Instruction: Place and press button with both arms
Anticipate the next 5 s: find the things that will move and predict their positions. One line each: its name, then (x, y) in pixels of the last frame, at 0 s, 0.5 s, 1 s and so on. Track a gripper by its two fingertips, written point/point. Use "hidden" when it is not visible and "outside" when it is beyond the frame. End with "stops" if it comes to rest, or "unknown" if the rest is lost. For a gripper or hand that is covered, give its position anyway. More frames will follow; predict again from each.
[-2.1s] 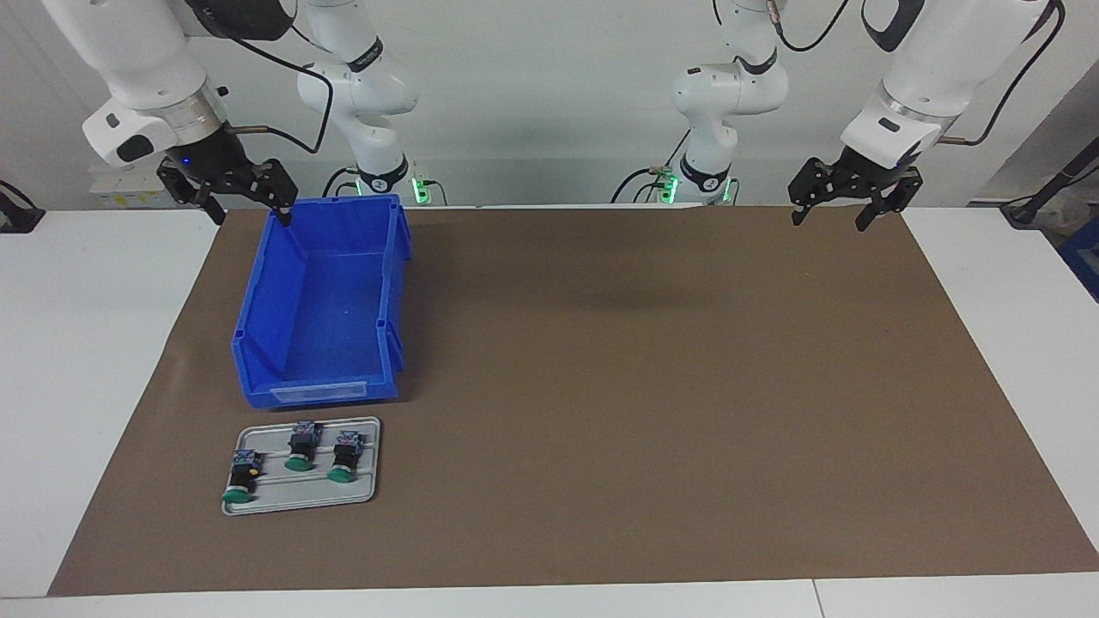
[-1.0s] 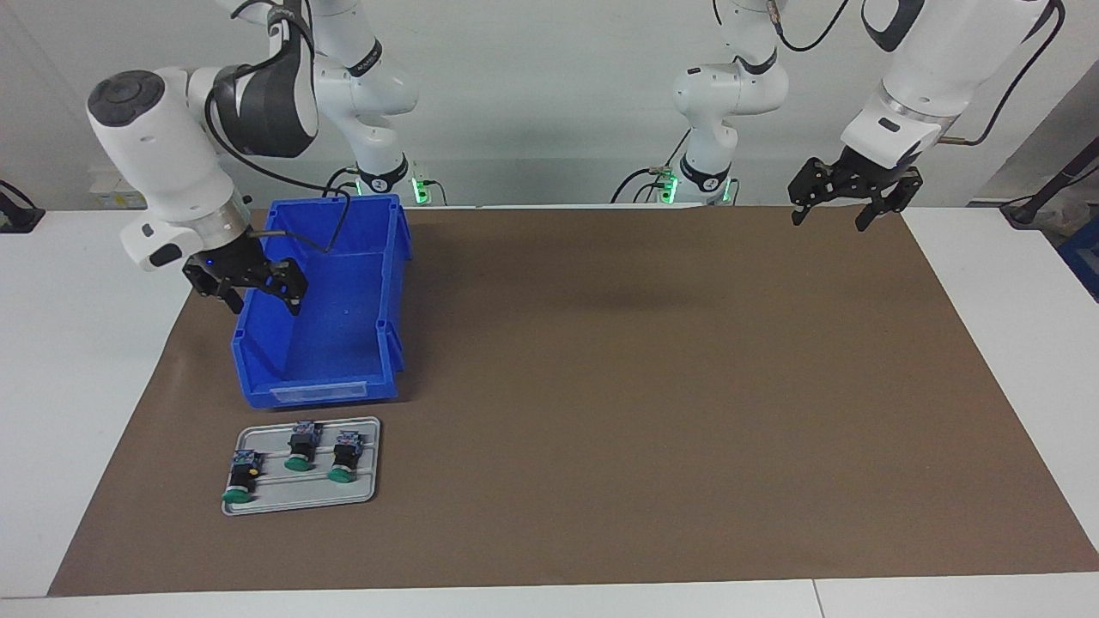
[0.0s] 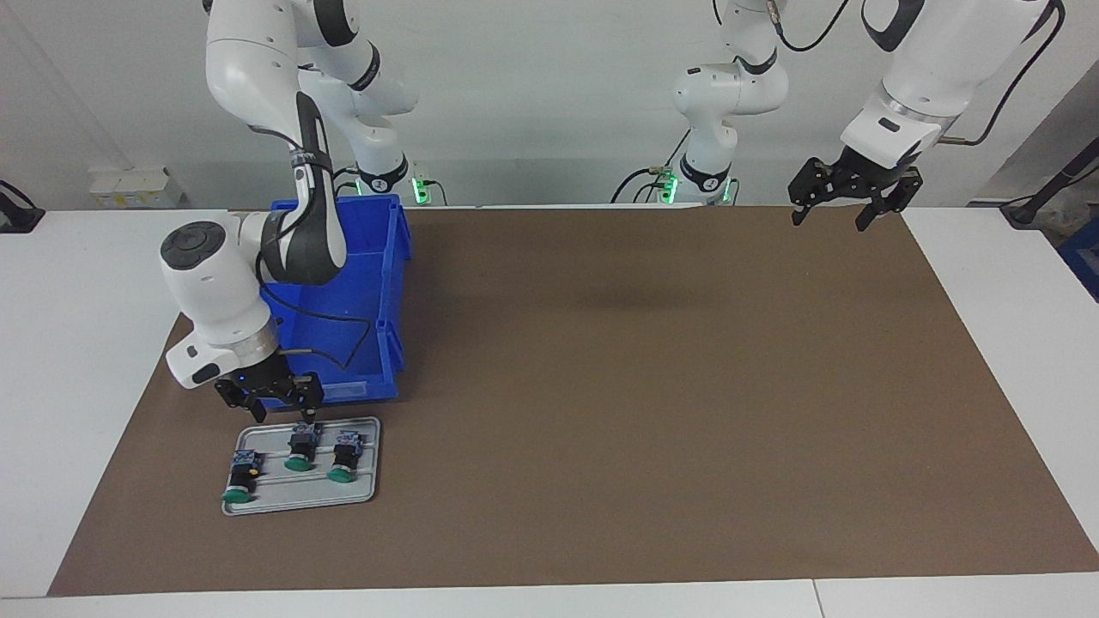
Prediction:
green-capped push button: (302, 446) (302, 446) (301, 448) (288, 450) (367, 415) (474, 380) (538, 354) (566, 364) (586, 374) stops
robot's right gripper: (265, 423)/(309, 424) (281, 438)/(321, 440) (292, 441)/(314, 442) (270, 442)/(294, 442) (355, 402)/(381, 403) (467, 369)/(488, 376) (558, 341)/(572, 355) (592, 360)/(600, 377) (579, 349)/(590, 383) (479, 299)/(501, 343) (328, 228)/(372, 258)

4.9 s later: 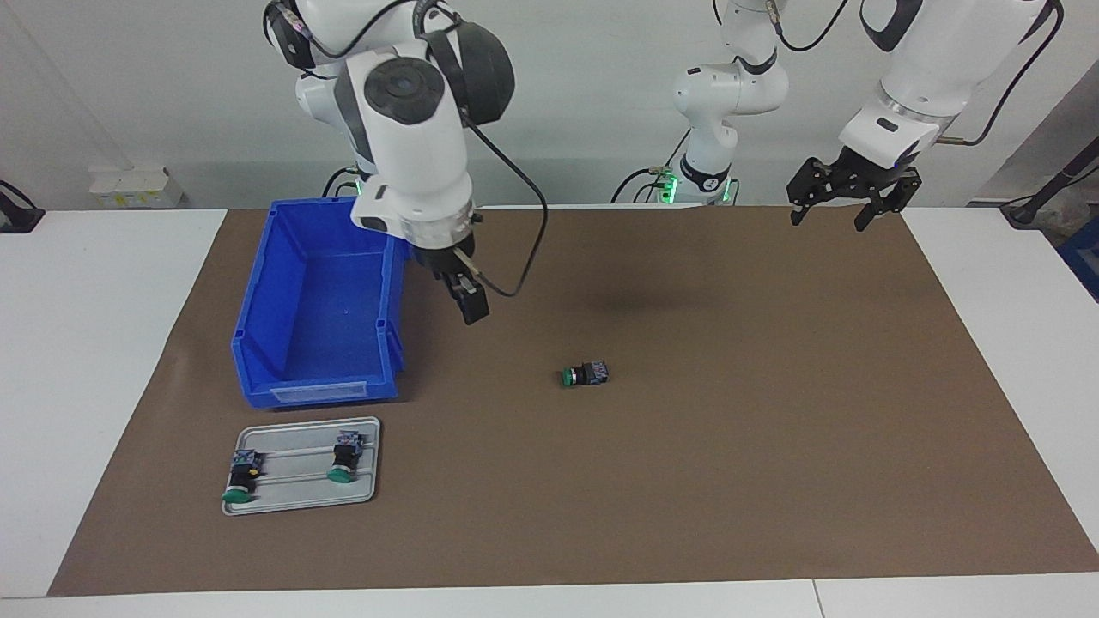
green-capped push button: (586, 374) (586, 374) (586, 374) (586, 374) (586, 374) (586, 374) (586, 374) (584, 378) (593, 378) (660, 359) (717, 345)
robot's left gripper: (801, 224)/(862, 229) (736, 226)/(794, 252) (686, 235)/(723, 274) (610, 295)/(632, 336) (577, 338)/(596, 376) (573, 355)/(591, 390) (569, 362)/(586, 396) (571, 376)/(578, 389) (572, 379)/(580, 393) (642, 360)/(653, 374) (722, 340)/(733, 356)
robot's right gripper: (363, 238)/(402, 273) (275, 224)/(327, 240) (253, 260)/(310, 267) (261, 265)/(321, 270) (264, 261)/(324, 266) (264, 261)/(325, 265) (265, 261)/(325, 265) (231, 242)/(291, 242) (220, 196)/(282, 199) (232, 203)/(292, 207) (232, 203)/(292, 207)

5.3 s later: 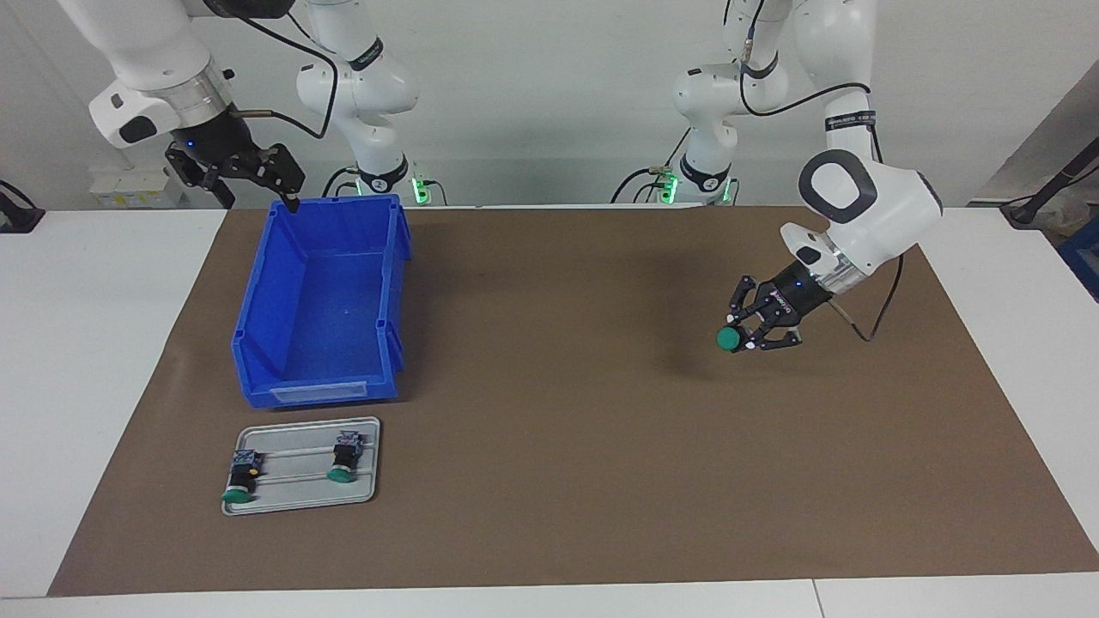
green-capped push button: (740, 340) (721, 342) (693, 340) (678, 338) (667, 331) (659, 329) (657, 327) stops
robot's left gripper: (724, 335)/(735, 350) (710, 340)/(723, 353) (681, 338)/(693, 350) (668, 333)/(679, 344) (662, 325)/(674, 339) (659, 314)/(683, 342) (657, 313)/(679, 340) (657, 308)/(675, 335) (680, 302)/(698, 331) (735, 288)/(750, 319) (778, 259)/(801, 289)

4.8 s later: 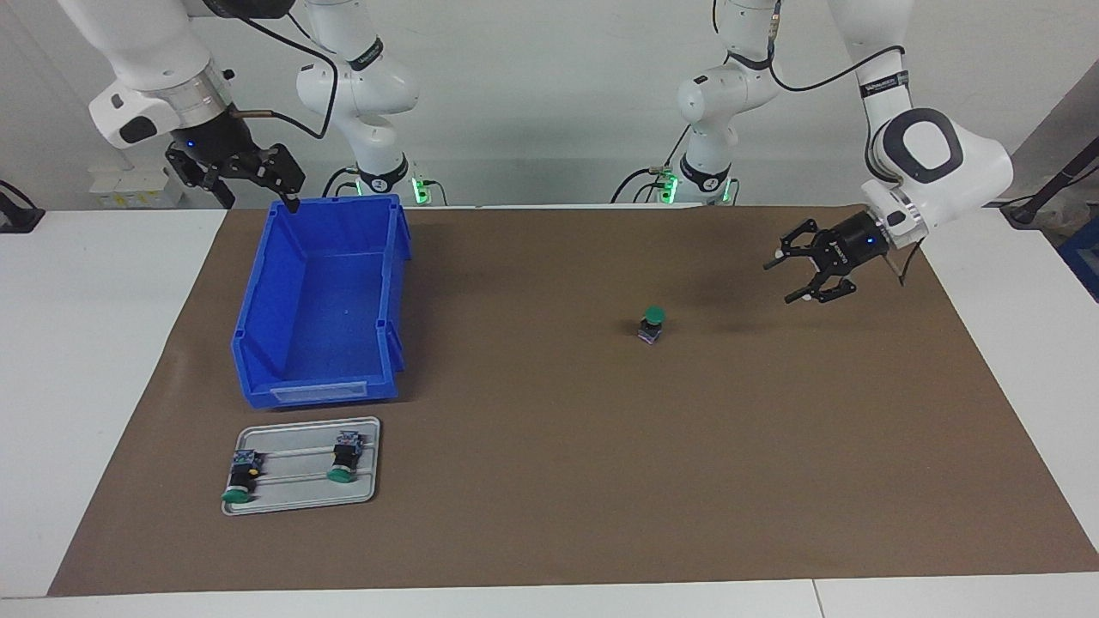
robot's left gripper: (767, 269)/(787, 299) (768, 254)/(796, 279) (724, 276)/(727, 277) (671, 304)/(672, 304) (656, 315)/(656, 315) (655, 316)/(656, 316) (658, 308)/(658, 308) (679, 301)/(708, 309) (736, 297)/(788, 303) (795, 266)/(855, 268) (836, 233)/(900, 233)

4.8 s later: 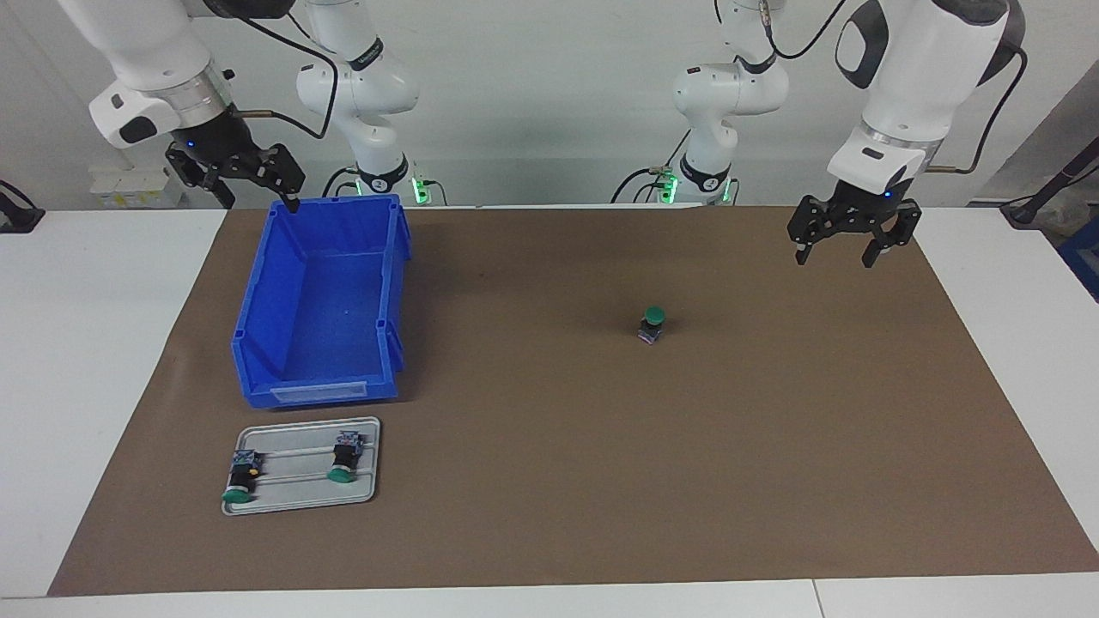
robot's left gripper: (824, 246)/(888, 246) (837, 230)/(901, 231) (833, 229)/(896, 231) (841, 229)/(903, 230) (838, 227)/(901, 229) (829, 213)/(889, 215) stops
robot's right gripper: (232, 203)/(292, 207) (232, 203)/(292, 207) (232, 203)/(292, 207) (233, 202)/(293, 206) (248, 200)/(310, 202) (307, 206)/(366, 210) (443, 227)/(497, 228) (592, 266)/(638, 271) (636, 303)/(678, 310) (633, 316)/(673, 326) (629, 323)/(664, 336)

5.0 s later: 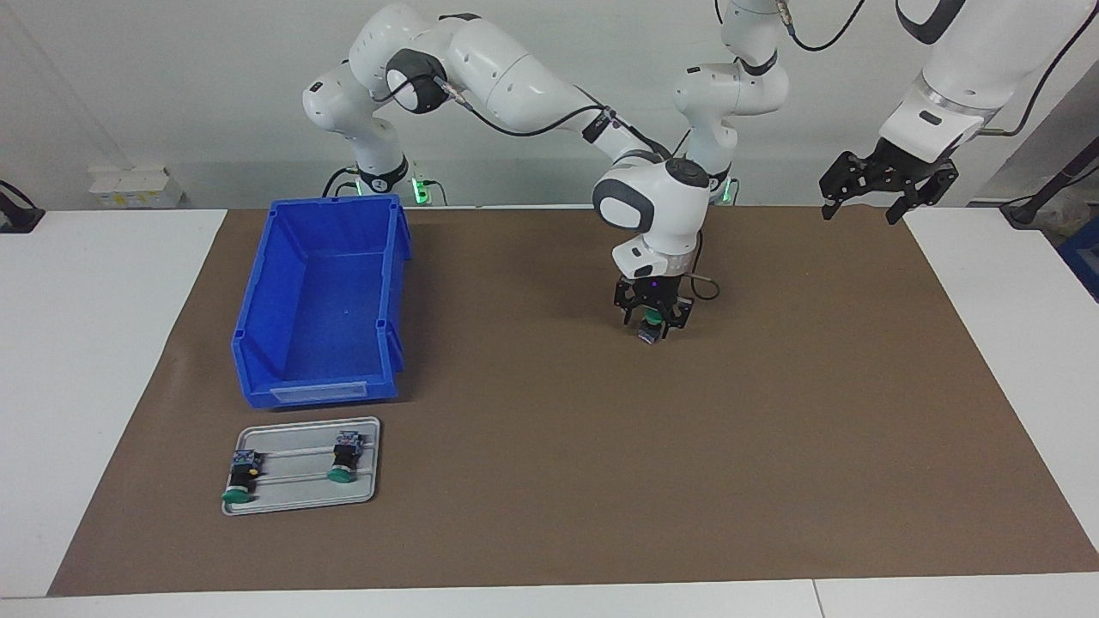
green-capped push button: (651, 324) (651, 324) (650, 324) (648, 326) (612, 326) (508, 301) (433, 301) (366, 308) (305, 319) (329, 348) (339, 345)
robot's right gripper: (628, 324)/(663, 337) (629, 327)/(662, 340) (633, 330)/(659, 340) (638, 332)/(658, 340) (605, 334)/(626, 344) (469, 300)/(496, 308) (330, 273)/(358, 277) (293, 297)/(318, 299) (304, 336)/(328, 337) (309, 357)/(338, 358) (303, 357)/(341, 358)

